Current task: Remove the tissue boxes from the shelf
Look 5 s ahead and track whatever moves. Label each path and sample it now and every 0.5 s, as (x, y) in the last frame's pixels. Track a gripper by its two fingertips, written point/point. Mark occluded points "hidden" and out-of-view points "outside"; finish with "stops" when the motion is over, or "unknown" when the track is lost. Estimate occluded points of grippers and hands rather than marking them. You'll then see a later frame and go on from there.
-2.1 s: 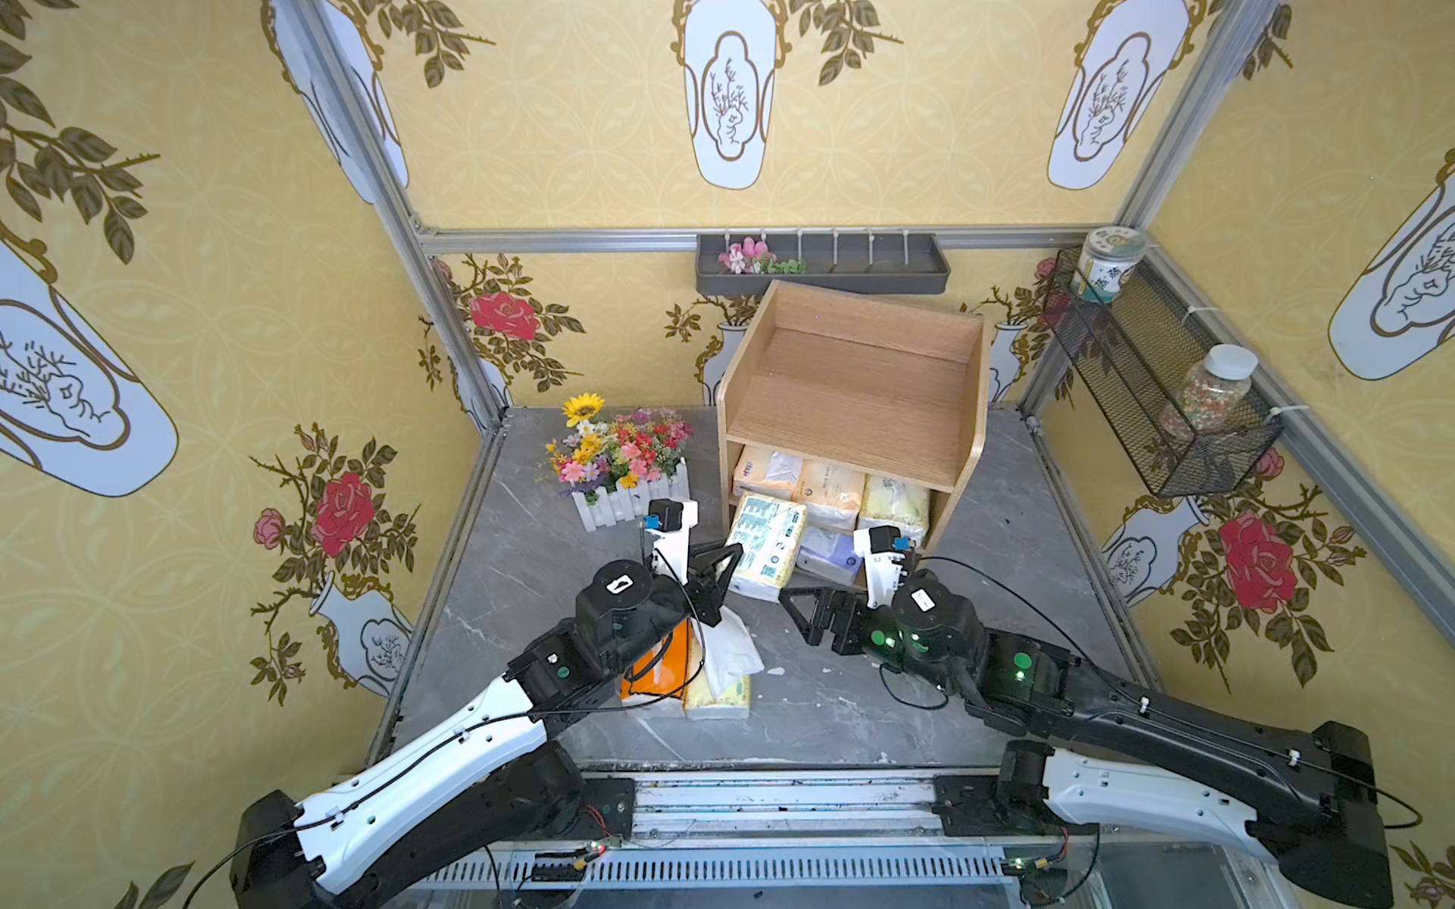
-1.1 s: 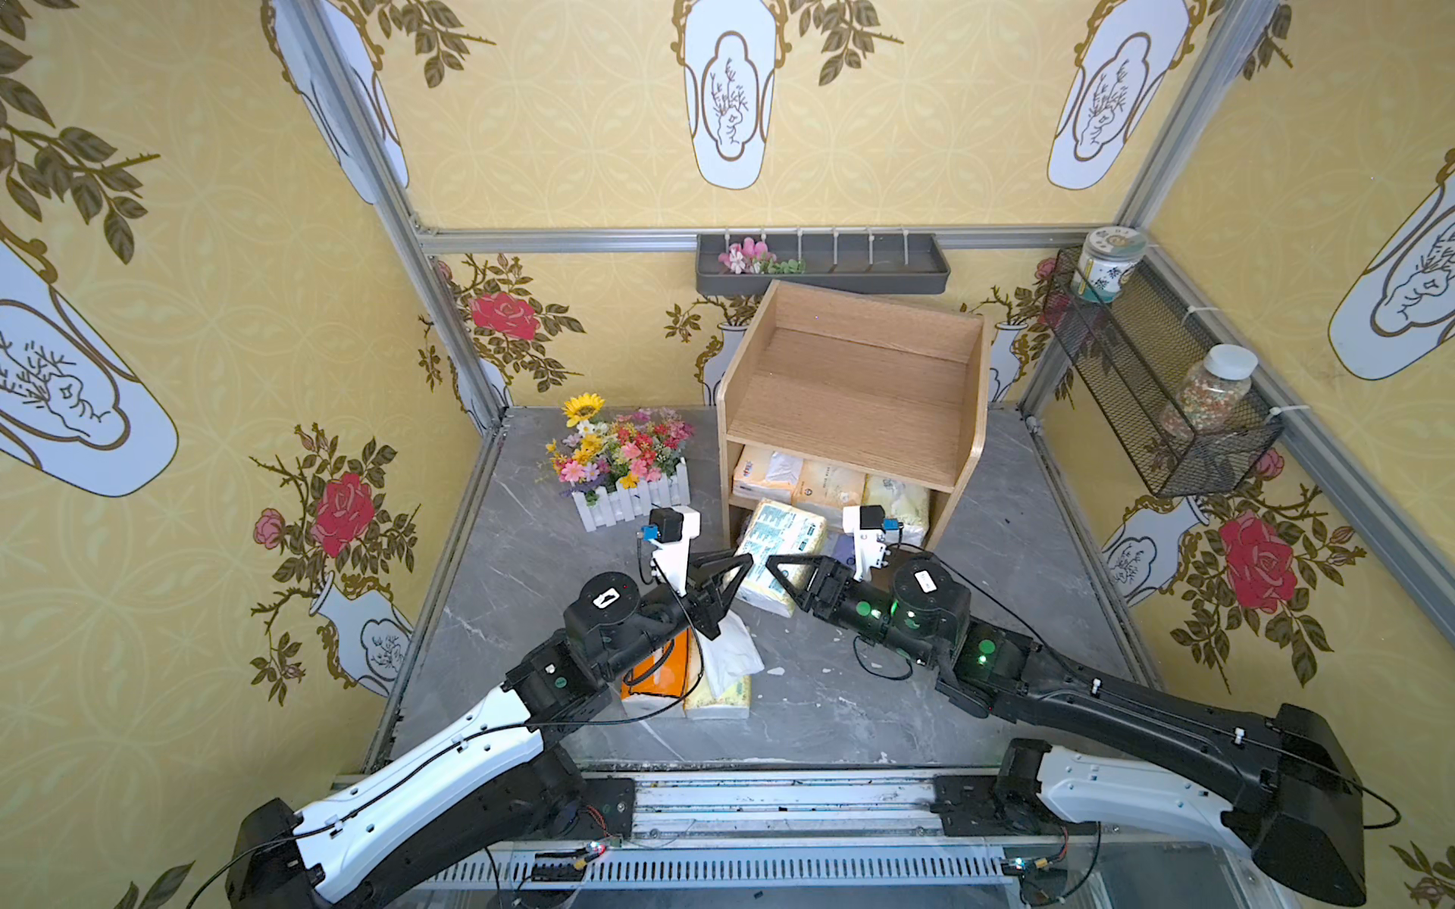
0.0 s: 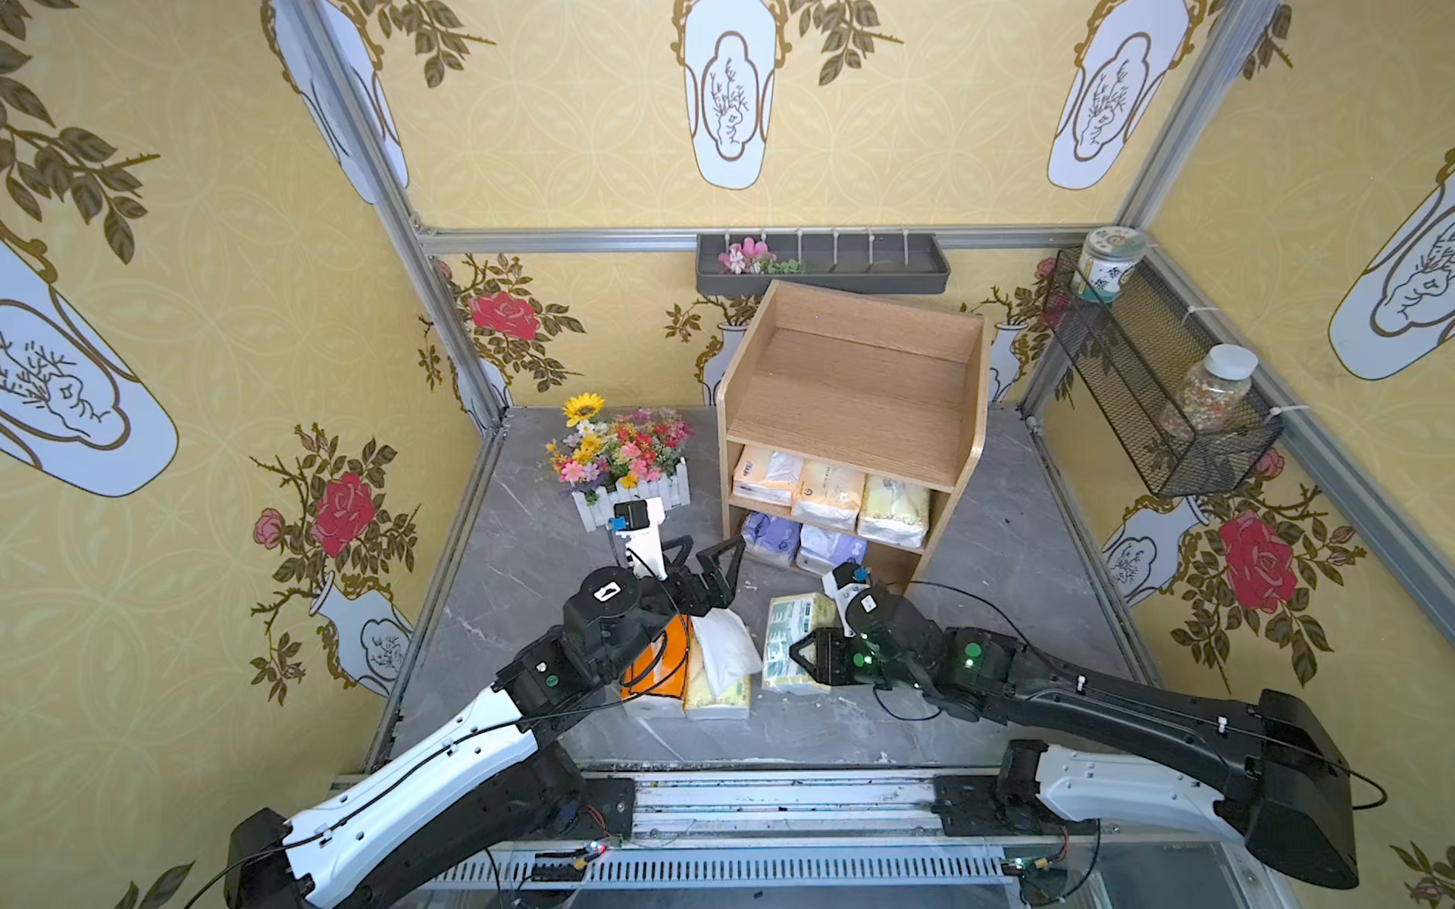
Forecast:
white and blue printed tissue pack: (796, 643) (791, 659) (773, 666) (783, 668) (791, 670) (759, 670) stops
robot's left gripper: (696, 539)/(745, 539) (692, 547)/(737, 538) (692, 544)/(735, 534) (702, 529)/(747, 519) (706, 526)/(750, 518) (702, 526)/(745, 518) (704, 524)/(746, 516) (759, 537)/(793, 529) (795, 524)/(822, 508) (809, 501)/(829, 489) (805, 500)/(832, 487)
robot's right gripper: (793, 649)/(812, 649) (786, 666)/(806, 665) (766, 672)/(789, 672) (775, 667)/(823, 660) (778, 676)/(824, 666) (745, 681)/(791, 666) (810, 636)/(857, 623) (877, 590)/(927, 579) (905, 590)/(955, 582) stops

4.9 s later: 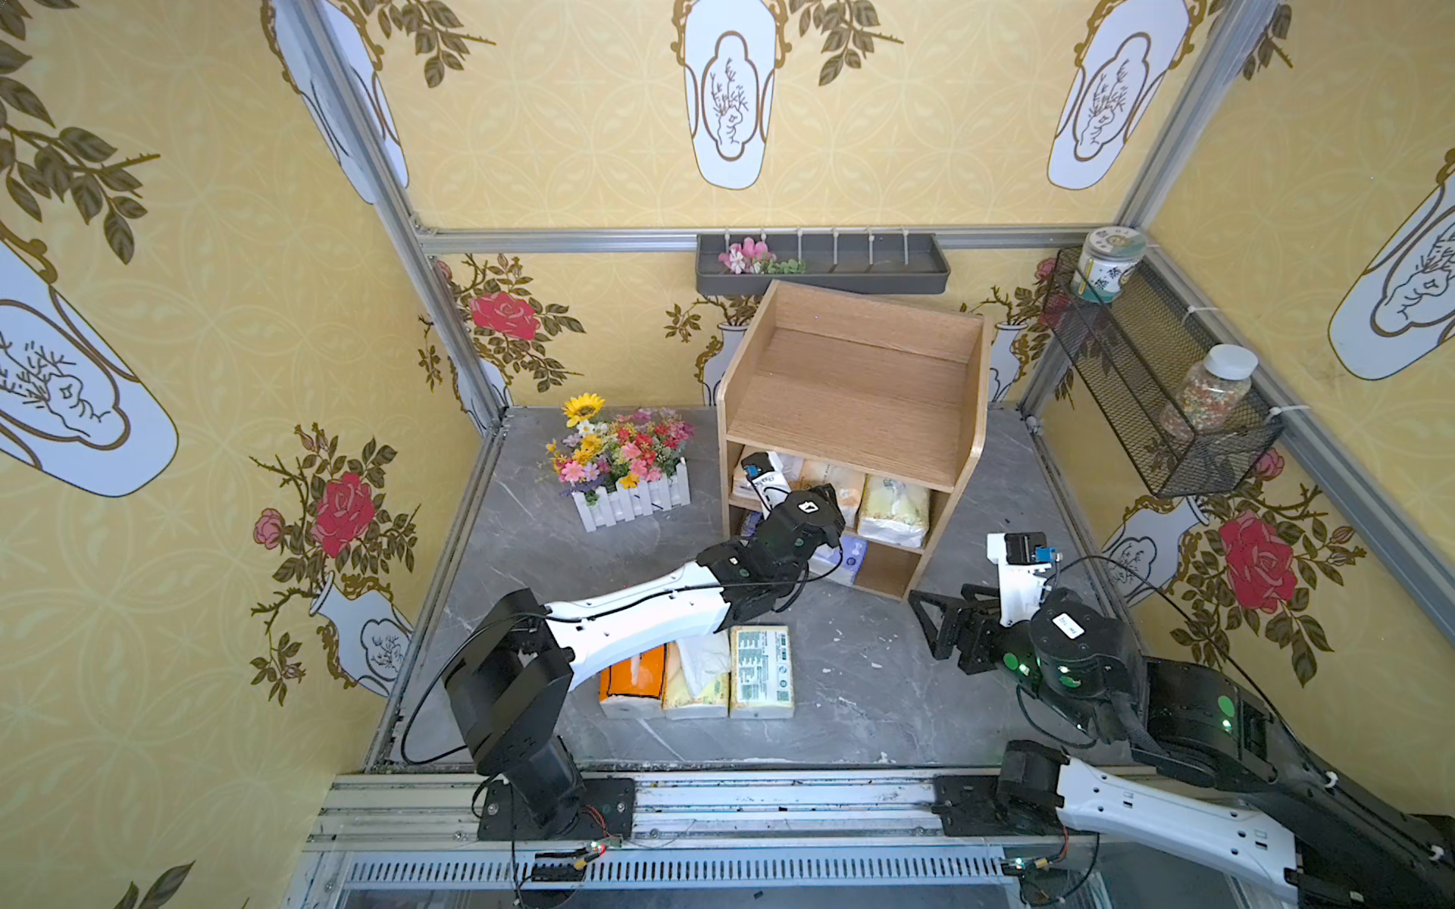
peach tissue pack: (830, 489) (830, 489) (829, 490) (824, 500) (816, 518) (817, 518) (818, 517) (818, 513) (820, 513) (825, 520) (812, 584)
robot's left gripper: (805, 501)/(832, 488) (810, 501)/(824, 495) (814, 499)/(815, 499) (799, 505)/(800, 504) (782, 530)/(783, 530) (783, 529)/(784, 529) (785, 529)/(786, 529) (788, 529)/(789, 528) (782, 530)/(792, 525) (746, 524)/(776, 511) (705, 519)/(734, 503)
robot's right gripper: (912, 595)/(961, 589) (916, 595)/(965, 589) (916, 596)/(965, 589) (893, 602)/(942, 600) (858, 573)/(902, 589) (829, 546)/(860, 574) (819, 531)/(843, 565) (814, 524)/(829, 550) (809, 525)/(814, 534) (824, 532)/(829, 540) (816, 603)/(827, 604)

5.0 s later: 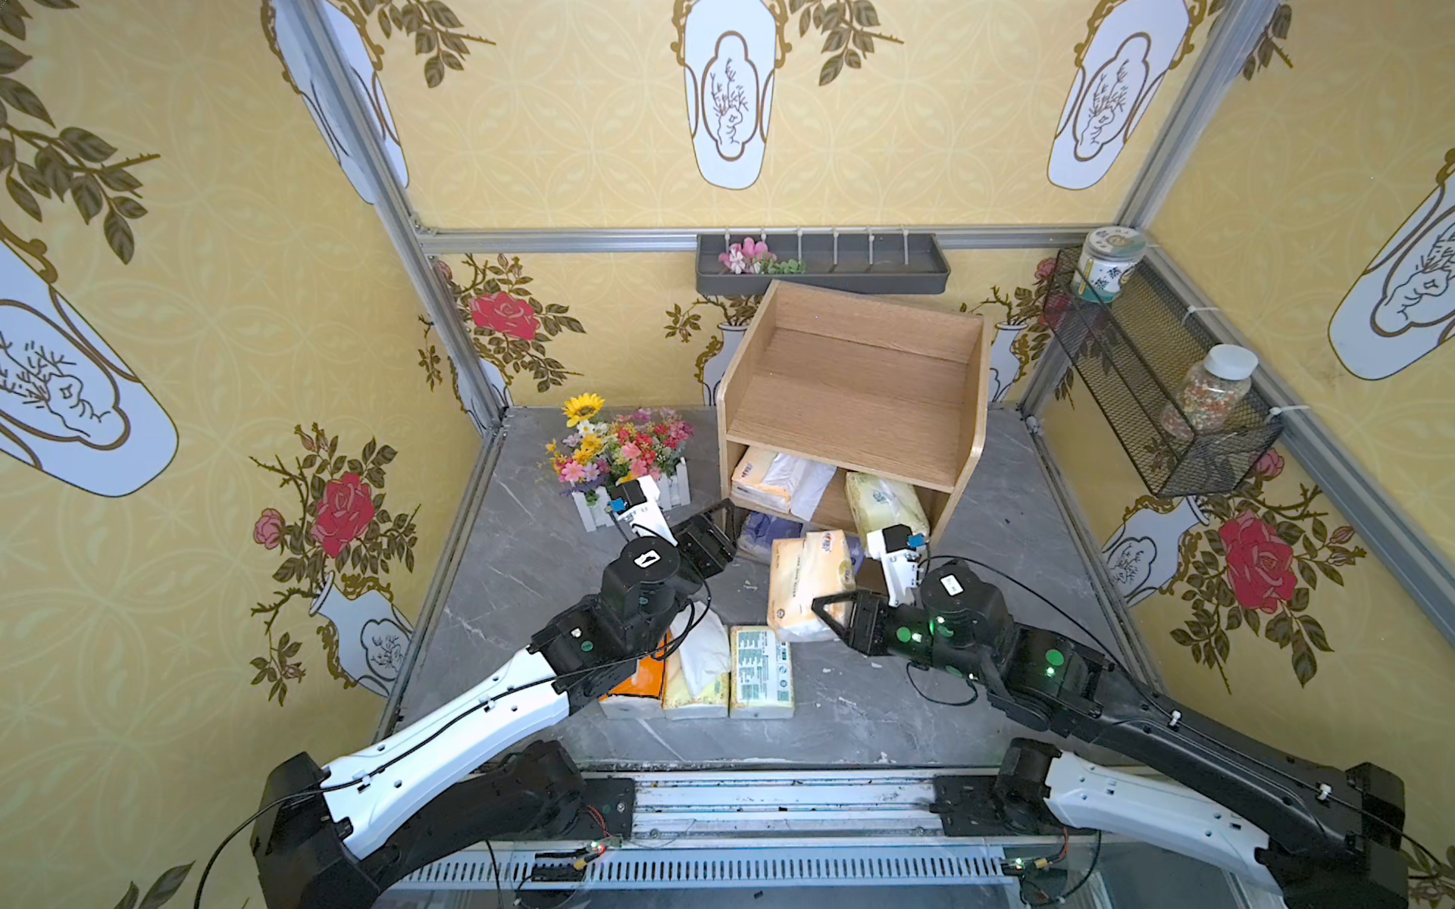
white and blue printed tissue pack: (762, 670) (762, 670) (762, 670) (762, 670) (762, 670) (760, 670) (740, 671) (717, 672) stops
bright orange tissue pack: (634, 661) (634, 661) (634, 661) (634, 661) (634, 661) (633, 661) (616, 654) (595, 647) stops
yellow pack with protruding tissue: (696, 668) (696, 668) (696, 668) (696, 668) (696, 668) (695, 668) (677, 667) (656, 665) stops
peach tissue pack: (812, 584) (843, 655) (836, 663) (835, 671) (838, 671) (828, 671) (806, 676) (783, 677) stops
robot's left gripper: (705, 519)/(734, 503) (699, 536)/(726, 520) (696, 540)/(721, 523) (699, 539)/(723, 522) (699, 540)/(724, 523) (699, 544)/(722, 527) (697, 544)/(719, 527) (695, 546)/(717, 529) (712, 541)/(738, 526) (749, 536)/(777, 524) (832, 528)/(858, 515)
robot's right gripper: (816, 603)/(827, 604) (848, 672)/(864, 670) (836, 678)/(850, 678) (828, 687)/(862, 688) (843, 671)/(888, 672) (824, 676)/(858, 673) (801, 685)/(833, 679) (772, 685)/(804, 678) (777, 676)/(821, 665) (835, 664)/(881, 640) (900, 651)/(936, 620)

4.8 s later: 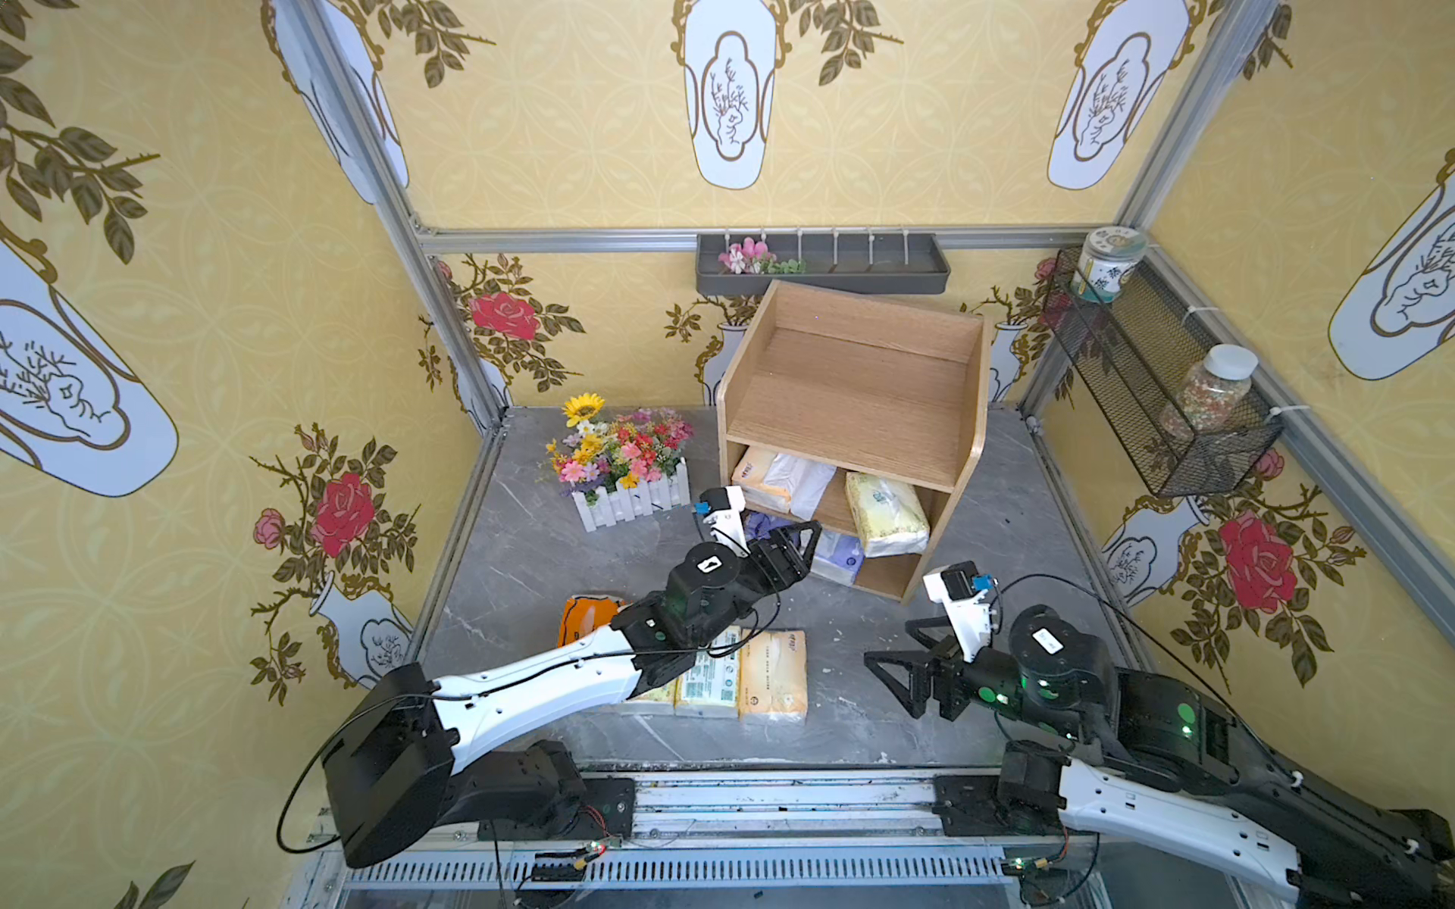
pale yellow tissue pack: (887, 514) (887, 514) (887, 514) (887, 514) (885, 514) (875, 526) (858, 558) (846, 586) (843, 600) stops
robot's left gripper: (795, 538)/(821, 525) (844, 521)/(877, 505) (847, 543)/(879, 523) (865, 543)/(886, 526) (867, 537)/(879, 526) (860, 540)/(867, 534) (839, 569)/(847, 565) (821, 616)/(828, 613) (820, 620)/(825, 617) (825, 620)/(831, 616) (816, 617)/(831, 603)
robot's right gripper: (867, 658)/(905, 627) (930, 647)/(967, 618) (921, 648)/(961, 621) (921, 648)/(961, 622) (923, 645)/(963, 620) (924, 636)/(967, 614) (888, 619)/(944, 604) (869, 605)/(921, 607) (860, 591)/(883, 605) (857, 588)/(864, 597) (856, 591)/(860, 596)

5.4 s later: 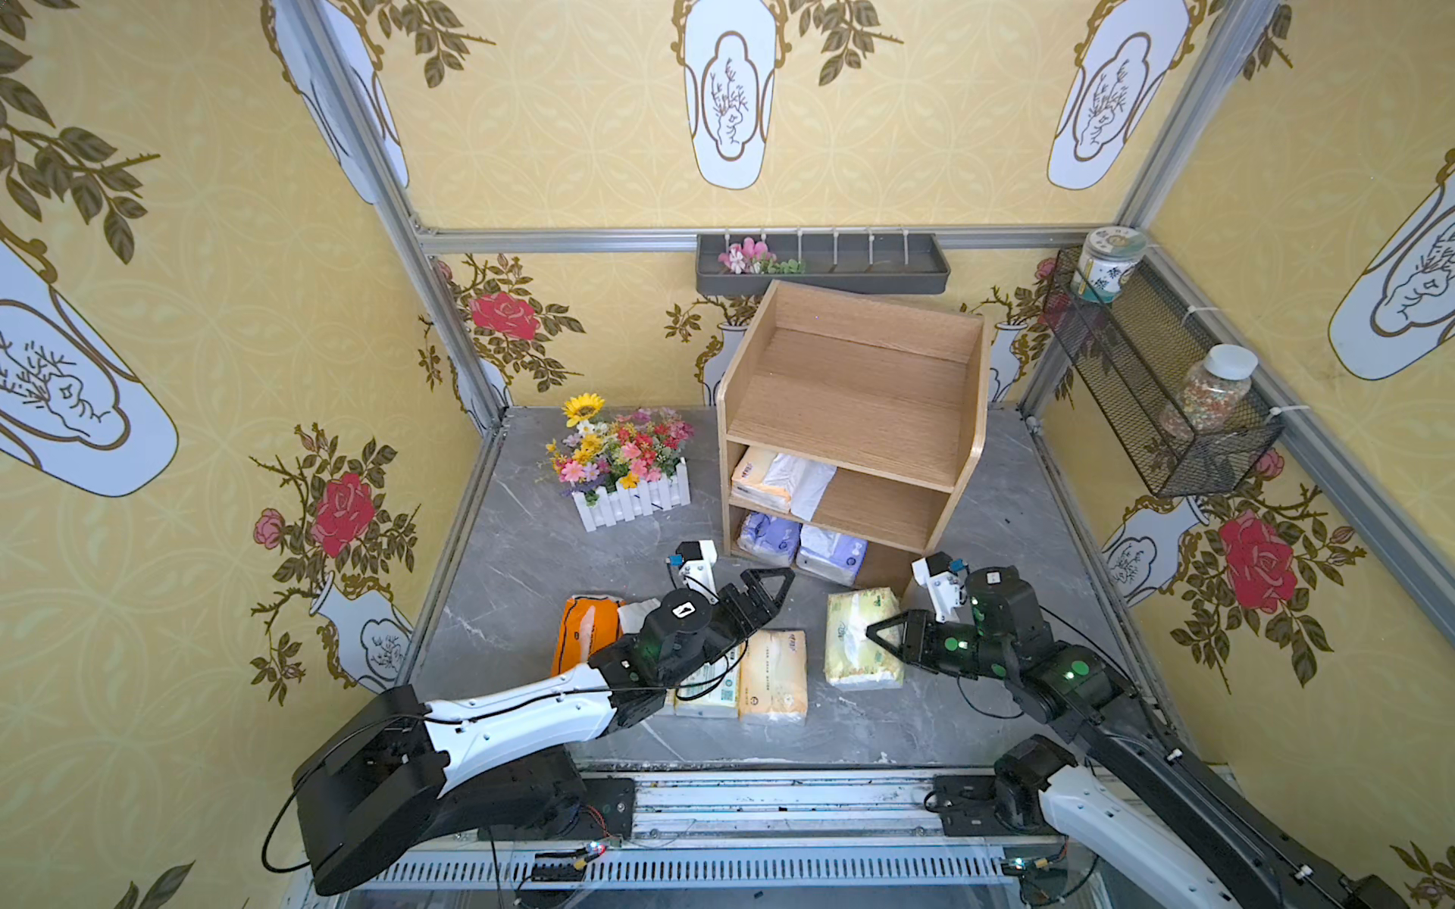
white and blue printed tissue pack: (707, 670) (697, 671) (688, 672) (675, 673) (651, 674) (637, 673) stops
bright orange tissue pack: (587, 645) (576, 645) (565, 645) (552, 646) (527, 648) (514, 650) stops
yellow pack with protruding tissue: (646, 664) (635, 664) (624, 664) (611, 664) (588, 666) (575, 666) stops
peach tissue pack: (773, 675) (762, 676) (750, 677) (736, 677) (713, 677) (700, 677) stops
pale yellow tissue pack: (864, 639) (844, 652) (825, 665) (804, 675) (779, 677) stops
robot's left gripper: (767, 596)/(794, 572) (750, 578)/(785, 557) (739, 579)/(772, 558) (735, 578)/(768, 556) (727, 577)/(759, 555) (722, 578)/(755, 555) (721, 573)/(752, 550) (739, 535)/(760, 513) (757, 508)/(775, 483) (765, 503)/(780, 481) (770, 497)/(776, 489)
robot's right gripper: (869, 631)/(877, 634) (845, 673)/(855, 674) (827, 668)/(836, 670) (802, 674)/(812, 674) (777, 673)/(788, 673) (759, 672)/(790, 672) (799, 648)/(846, 644) (845, 624)/(893, 619) (856, 624)/(904, 619) (865, 627)/(913, 624) (869, 627)/(916, 624)

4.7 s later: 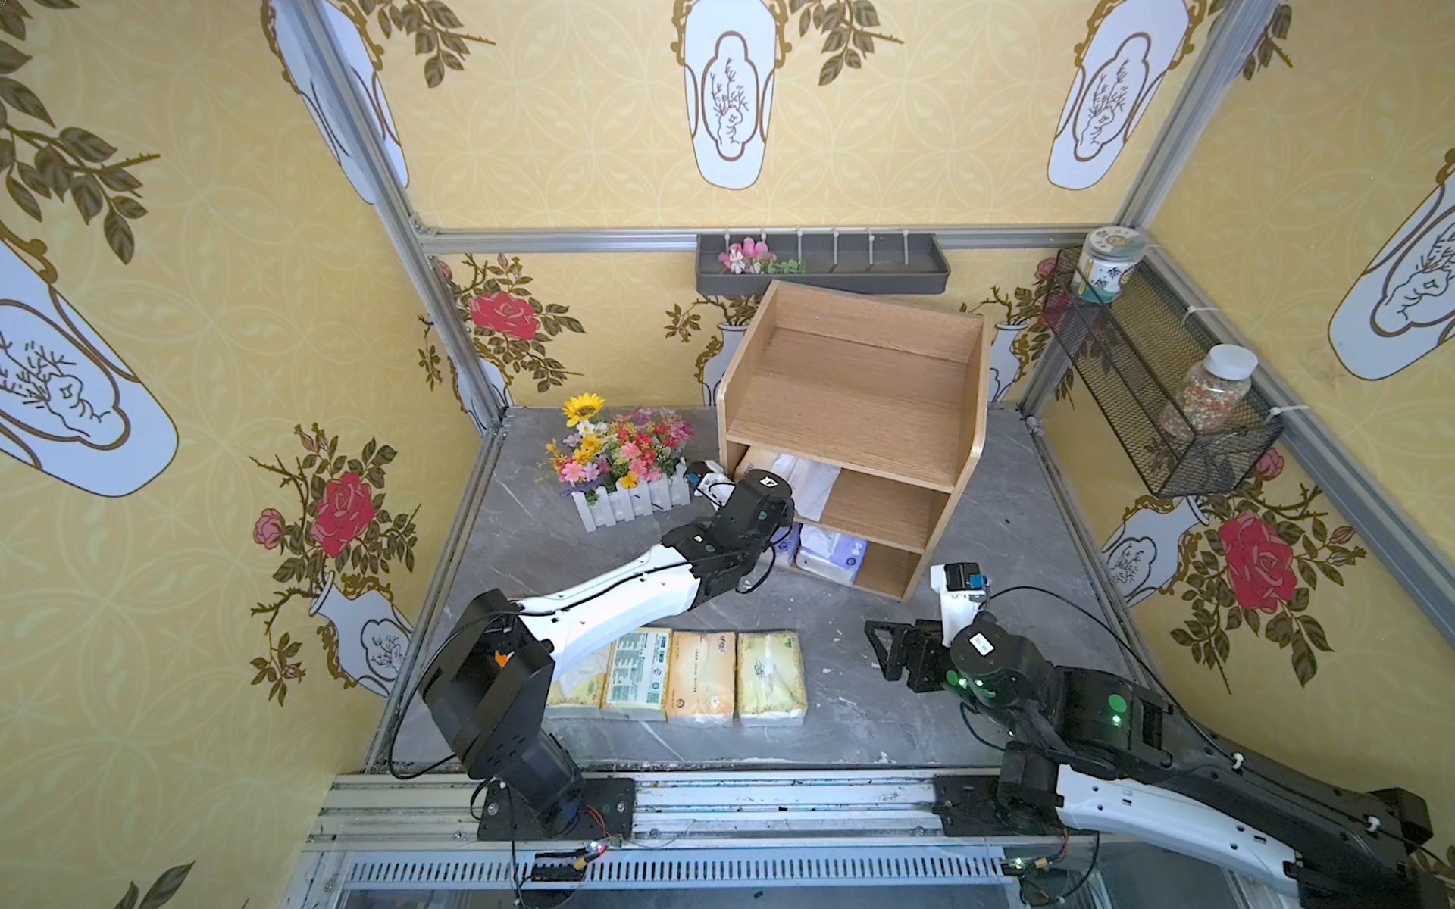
pink pack with protruding tissue: (782, 477) (782, 482) (775, 489) (763, 515) (753, 533) (755, 548) (753, 550) (755, 552) (760, 547) (765, 544) (771, 539)
robot's left gripper: (768, 501)/(779, 485) (769, 493)/(770, 492) (760, 504)/(761, 503) (748, 541)/(749, 540) (736, 562)/(736, 561) (741, 573)/(741, 572) (738, 576)/(738, 575) (741, 580)/(741, 579) (747, 580)/(748, 579) (751, 585)/(752, 578) (735, 596)/(740, 569)
robot's right gripper: (868, 627)/(915, 624) (868, 628)/(916, 625) (849, 628)/(897, 626) (795, 615)/(835, 616) (792, 568)/(827, 582) (771, 556)/(803, 574) (763, 547)/(792, 570) (767, 541)/(787, 561) (769, 535)/(784, 551) (772, 537)/(781, 546) (789, 537)/(797, 544)

